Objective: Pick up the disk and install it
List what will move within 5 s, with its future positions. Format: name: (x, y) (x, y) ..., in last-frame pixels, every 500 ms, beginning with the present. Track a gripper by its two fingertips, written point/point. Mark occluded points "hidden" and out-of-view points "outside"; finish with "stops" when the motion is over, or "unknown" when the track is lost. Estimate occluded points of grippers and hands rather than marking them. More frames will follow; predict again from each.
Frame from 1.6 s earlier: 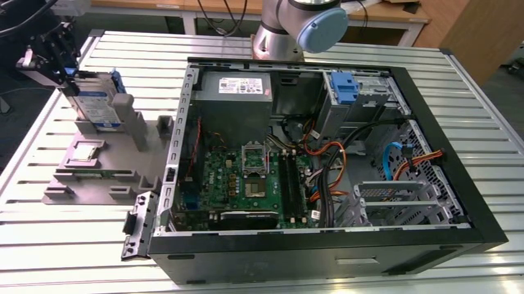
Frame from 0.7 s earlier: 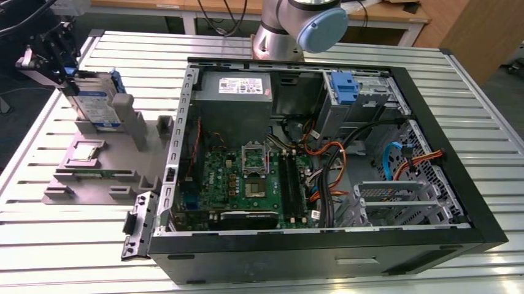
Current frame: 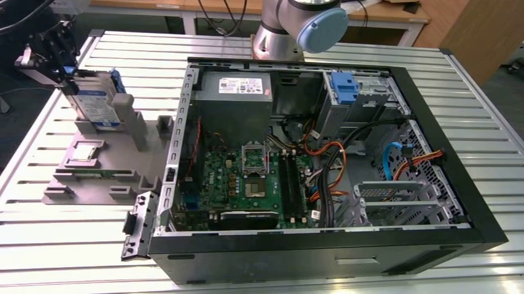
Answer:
hard disk in blue caddy: (101, 100) (100, 99) (100, 98) (99, 97) (98, 96) (98, 95) (97, 94) (97, 93) stops
gripper: (73, 94)/(80, 84) (73, 93)/(79, 83) (72, 92)/(79, 82) (72, 91)/(78, 81) (71, 90)/(77, 80) (70, 88)/(76, 79) (69, 87)/(76, 78) (68, 86)/(75, 76) stops

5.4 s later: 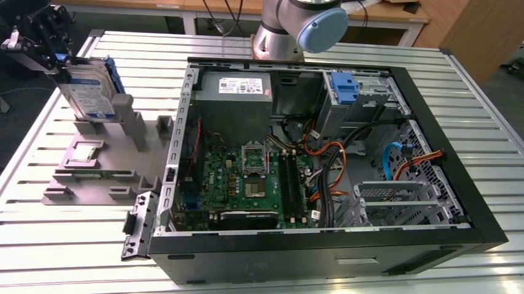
gripper: (66, 82)/(73, 73) (66, 82)/(72, 72) (65, 80)/(72, 71) (64, 79)/(71, 70) (64, 78)/(70, 69) (63, 77)/(70, 68) (63, 77)/(69, 67) (62, 76)/(69, 66) stops

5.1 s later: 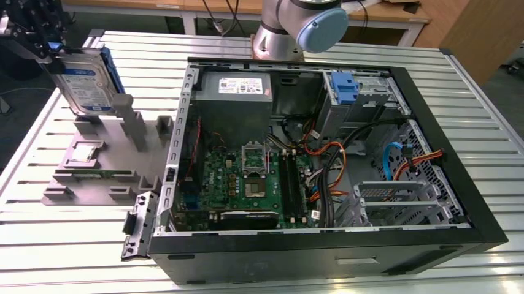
hard disk in blue caddy: (90, 82) (90, 81) (89, 79) (88, 78) (87, 77) (86, 76) (86, 74) (85, 72) stops
gripper: (60, 72)/(67, 63) (59, 71)/(66, 62) (58, 70)/(66, 60) (58, 69)/(65, 59) (57, 67)/(64, 58) (56, 66)/(63, 56) (55, 64)/(62, 54) (54, 62)/(61, 53) (53, 60)/(60, 51) stops

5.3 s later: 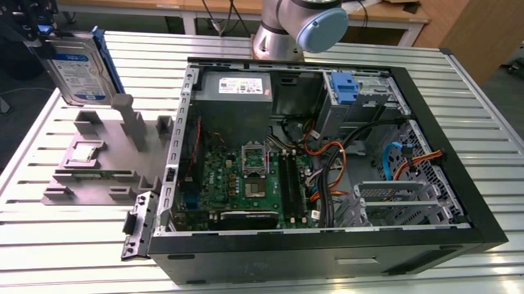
hard disk in blue caddy: (83, 69) (82, 68) (81, 66) (81, 65) (80, 63) (78, 60) (76, 57) (75, 54) (73, 51) (71, 48) (70, 45)
gripper: (51, 57)/(59, 48) (50, 57)/(58, 48) (50, 55)/(58, 46) (48, 53)/(56, 44) (47, 51)/(55, 42) (46, 49)/(54, 40) (44, 46)/(52, 37) (41, 42)/(50, 33) (39, 38)/(48, 29) (37, 34)/(46, 25) (34, 30)/(43, 21)

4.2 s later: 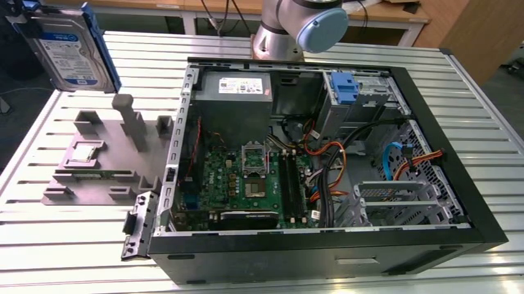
hard disk in blue caddy: (72, 50) (70, 47) (69, 44) (67, 40) (66, 37) (64, 34) (63, 32) (63, 32) (61, 29) (60, 26) (58, 22)
gripper: (38, 37)/(47, 28) (35, 32)/(45, 23) (33, 29)/(43, 20) (31, 26)/(41, 17) (29, 21)/(38, 12) (26, 16)/(36, 8) (24, 14)/(35, 6) (24, 14)/(34, 5) (22, 11)/(33, 2) (20, 7)/outside (17, 3)/outside

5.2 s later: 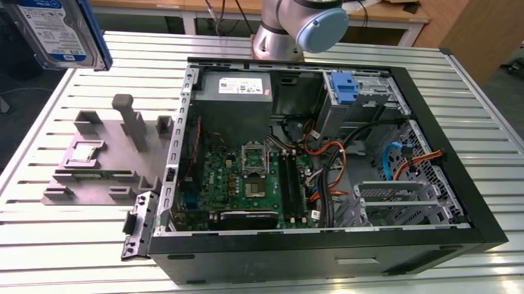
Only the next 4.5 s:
gripper: (18, 3)/outside (17, 0)/outside outside outside outside outside outside outside outside outside

